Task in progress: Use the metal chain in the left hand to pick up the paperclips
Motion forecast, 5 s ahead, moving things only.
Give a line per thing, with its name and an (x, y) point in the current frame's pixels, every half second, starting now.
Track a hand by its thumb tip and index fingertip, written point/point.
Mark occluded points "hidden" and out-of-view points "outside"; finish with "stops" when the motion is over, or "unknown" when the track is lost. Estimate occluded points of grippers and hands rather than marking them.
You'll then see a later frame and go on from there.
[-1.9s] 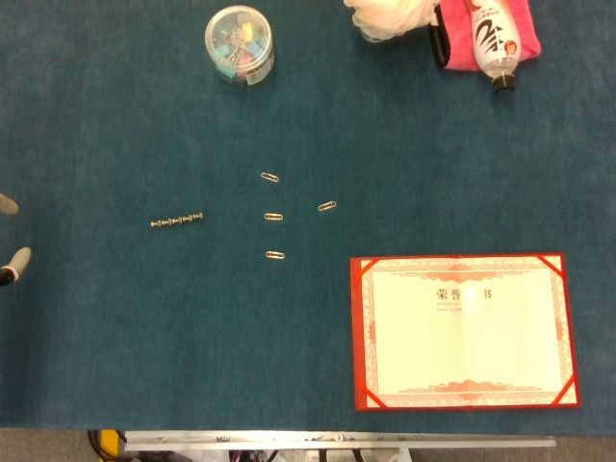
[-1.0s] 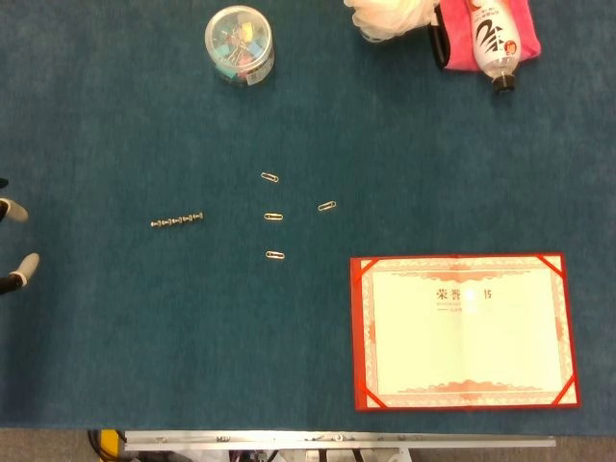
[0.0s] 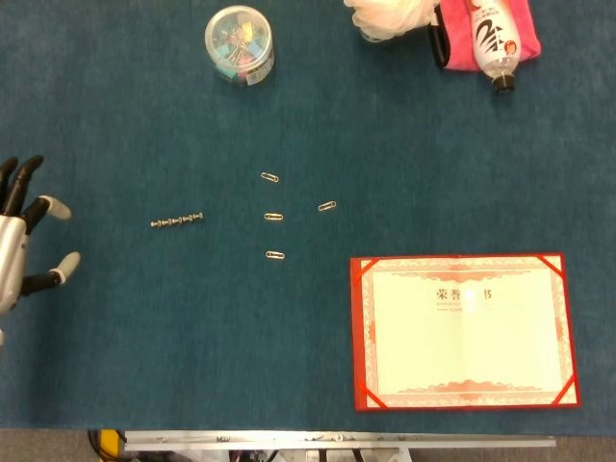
left robot hand: (77, 255)/(68, 216) (115, 254)/(112, 216) (143, 247)/(141, 210) (153, 241)/(149, 209) (161, 239)/(157, 210) (163, 234)/(159, 210) (166, 229)/(162, 210) (165, 228)/(161, 211) (161, 228)/(158, 214) (160, 227)/(156, 218) (159, 225)/(155, 219)

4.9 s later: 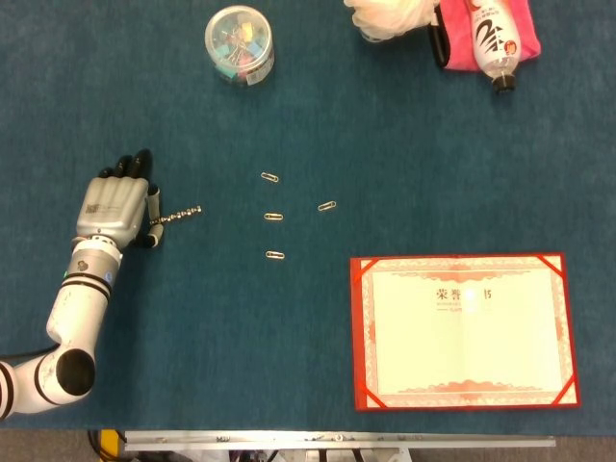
magnetic metal chain: (176, 216) (179, 216) (182, 222) (194, 232) (219, 243) (238, 250) (251, 255) (255, 253) (251, 238) (247, 222) (249, 210)
metal paperclip: (275, 255) (275, 255) (275, 255) (275, 255) (275, 255) (275, 255) (275, 256) (273, 251) (269, 234) (264, 218) (265, 207)
metal paperclip: (273, 217) (273, 217) (273, 217) (273, 217) (273, 217) (273, 217) (273, 217) (273, 217) (273, 217) (271, 214) (269, 201)
left robot hand: (159, 225)/(155, 218) (162, 226)/(157, 220) (167, 228)/(164, 222) (179, 238)/(177, 231) (204, 250)/(202, 241) (224, 256)/(222, 247) (237, 261)/(236, 252) (240, 259)/(240, 250) (236, 244)/(236, 235) (231, 228)/(231, 220) (233, 217)/(233, 208)

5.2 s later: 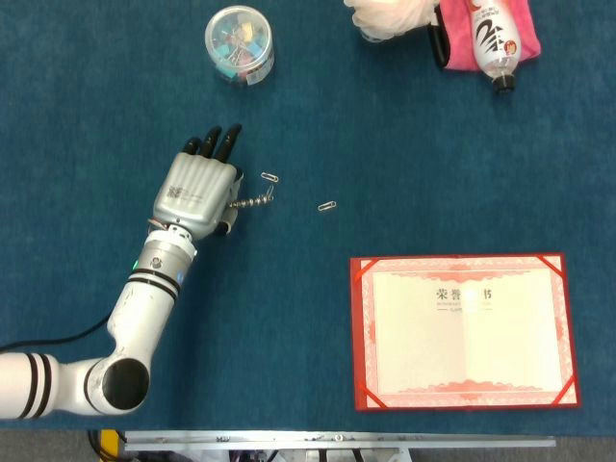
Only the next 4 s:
magnetic metal chain: (249, 202) (245, 184) (247, 180) (232, 177) (139, 189) (146, 224) (134, 242) stops
metal paperclip: (266, 199) (261, 180) (263, 177) (248, 173) (157, 182) (166, 219) (156, 237) stops
metal paperclip: (269, 193) (265, 174) (266, 170) (251, 167) (159, 174) (167, 212) (156, 236) stops
metal paperclip: (269, 177) (269, 177) (267, 179) (253, 175) (162, 184) (169, 221) (157, 243) stops
left robot hand: (234, 209)/(233, 200) (232, 190)/(231, 182) (234, 185)/(233, 177) (218, 184)/(216, 175) (122, 200)/(118, 192) (128, 233)/(124, 225) (108, 244)/(107, 223) (68, 243)/(69, 211) (40, 250)/(41, 224)

